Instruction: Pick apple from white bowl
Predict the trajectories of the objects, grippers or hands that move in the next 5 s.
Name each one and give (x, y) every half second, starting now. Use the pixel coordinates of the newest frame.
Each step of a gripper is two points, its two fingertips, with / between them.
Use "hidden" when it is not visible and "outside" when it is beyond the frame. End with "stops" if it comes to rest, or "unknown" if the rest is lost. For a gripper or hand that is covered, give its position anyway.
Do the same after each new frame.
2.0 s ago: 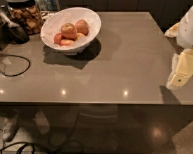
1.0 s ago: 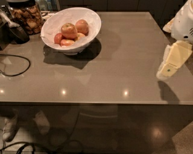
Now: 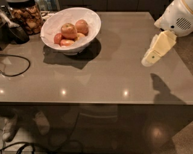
robot gripper: (145, 64)/(155, 25) (129, 53)/(138, 18) (118, 47)/(127, 15) (109, 43)/(118, 12) (100, 40)/(109, 9) (96, 38)/(105, 8) (93, 37)/(102, 7) (86, 36)/(94, 7) (85, 35)/(92, 8) (78, 31)/(85, 4) (71, 26)/(77, 3)

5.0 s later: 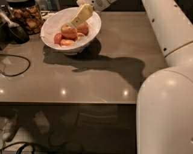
robot gripper: (71, 26)/(77, 3) (71, 27)/(77, 4) (71, 29)/(76, 7) (70, 31)/(76, 12) (70, 33)/(75, 15) (69, 34)/(73, 17) (68, 36)/(71, 20) (68, 37)/(70, 21) (68, 37)/(70, 22) (68, 38)/(69, 23) (68, 36)/(69, 24)

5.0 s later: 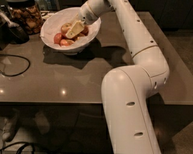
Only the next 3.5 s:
red-yellow apple: (69, 31) (69, 31) (69, 29) (69, 26) (68, 24) (65, 19) (62, 14) (60, 10)
robot gripper: (68, 36)/(69, 24) (68, 36)/(69, 25) (68, 34)/(69, 23) (67, 32)/(68, 20) (67, 29)/(68, 17) (64, 24)/(66, 13) (60, 19)/(62, 8) (59, 15)/(62, 4)

